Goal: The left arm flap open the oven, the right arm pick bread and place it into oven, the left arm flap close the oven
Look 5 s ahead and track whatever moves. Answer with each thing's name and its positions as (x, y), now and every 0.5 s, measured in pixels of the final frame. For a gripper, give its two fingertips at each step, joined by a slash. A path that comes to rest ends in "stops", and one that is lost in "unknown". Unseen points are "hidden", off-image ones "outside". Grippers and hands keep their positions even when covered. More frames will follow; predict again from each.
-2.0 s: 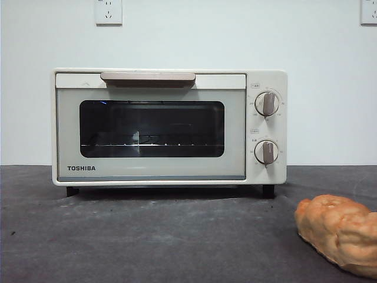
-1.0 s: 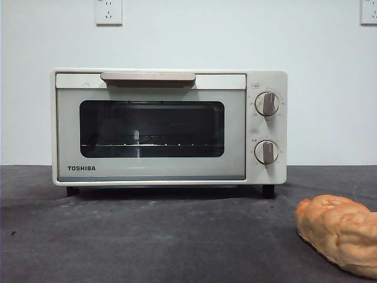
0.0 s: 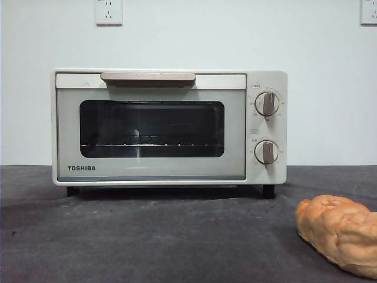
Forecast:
golden bread loaf: (343, 236) (343, 236) (343, 236) (343, 236) (343, 236) (345, 237) (336, 201) (332, 127) (335, 84) (341, 69) (342, 61)
left gripper: outside outside outside outside outside outside outside outside (104, 35)/(108, 31) (122, 61)/(127, 58) (135, 73)/(139, 71)
right gripper: outside outside (351, 94)/(376, 109) (326, 179)/(376, 187) (307, 219)/(370, 209) (318, 230)/(357, 218) (308, 193)/(345, 184) (302, 119)/(340, 114) (307, 78)/(345, 75) (315, 65)/(353, 63) (318, 57)/(355, 57)

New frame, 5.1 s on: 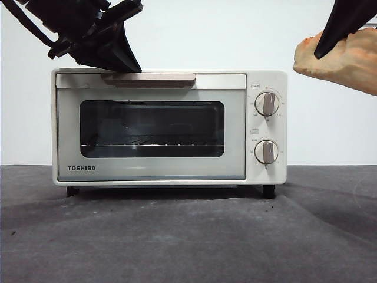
golden bread loaf: (342, 61) (342, 61) (342, 61) (342, 61) (342, 61) (266, 79) (203, 103) (177, 124) (167, 137) stops
oven door with glass window: (151, 126) (150, 126) (145, 133) (142, 155) (143, 192) stops
left gripper: (135, 73)/(140, 71) (143, 74)/(148, 72) (153, 99)/(158, 96) (117, 160)/(123, 157) (101, 161)/(108, 158) (16, 81)/(24, 77) outside outside outside outside outside
right gripper: (318, 57)/(355, 57) (318, 57)/(355, 57) (318, 57)/(355, 57) (318, 57)/(355, 57) (317, 57)/(354, 57) (237, 71)/(279, 75) (182, 93)/(219, 99) (162, 113)/(194, 122) (146, 120)/(192, 136) (150, 83)/(200, 104) (217, 0)/(262, 22)

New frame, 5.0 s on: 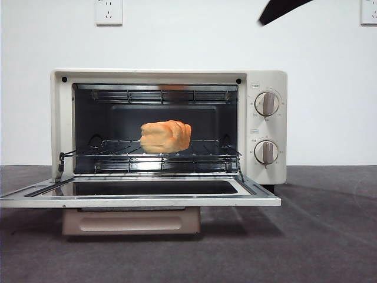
golden bread loaf: (166, 137) (166, 137) (166, 137) (166, 137) (166, 137) (167, 134) (170, 127) (170, 130) stops
oven door with glass window: (143, 193) (143, 193) (143, 193) (143, 193) (143, 193) (145, 181) (148, 137) (152, 126) stops
left gripper: outside outside outside outside (18, 215)/(23, 210) (28, 205)/(32, 200) (56, 161)/(59, 156) (69, 123)/(71, 117) (65, 106)/(67, 101) (33, 50)/(37, 45) outside
right gripper: (215, 0)/(260, 23) (260, 0)/(298, 3) (265, 0)/(301, 10) (265, 0)/(300, 9) (265, 0)/(300, 9) (265, 0)/(300, 9) (265, 0)/(300, 10) (266, 0)/(301, 11) (266, 0)/(302, 11) (271, 0)/(306, 12) (264, 0)/(300, 14)

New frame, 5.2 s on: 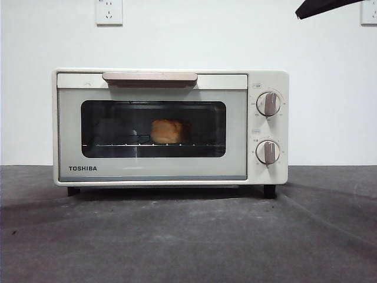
right gripper: (262, 0)/(297, 15) (253, 0)/(288, 8) (247, 0)/(283, 2) (247, 0)/(283, 2) (247, 0)/(283, 2) (247, 0)/(283, 2) (247, 0)/(283, 2) (247, 0)/(283, 2) (247, 0)/(283, 2) (247, 0)/(283, 2) outside

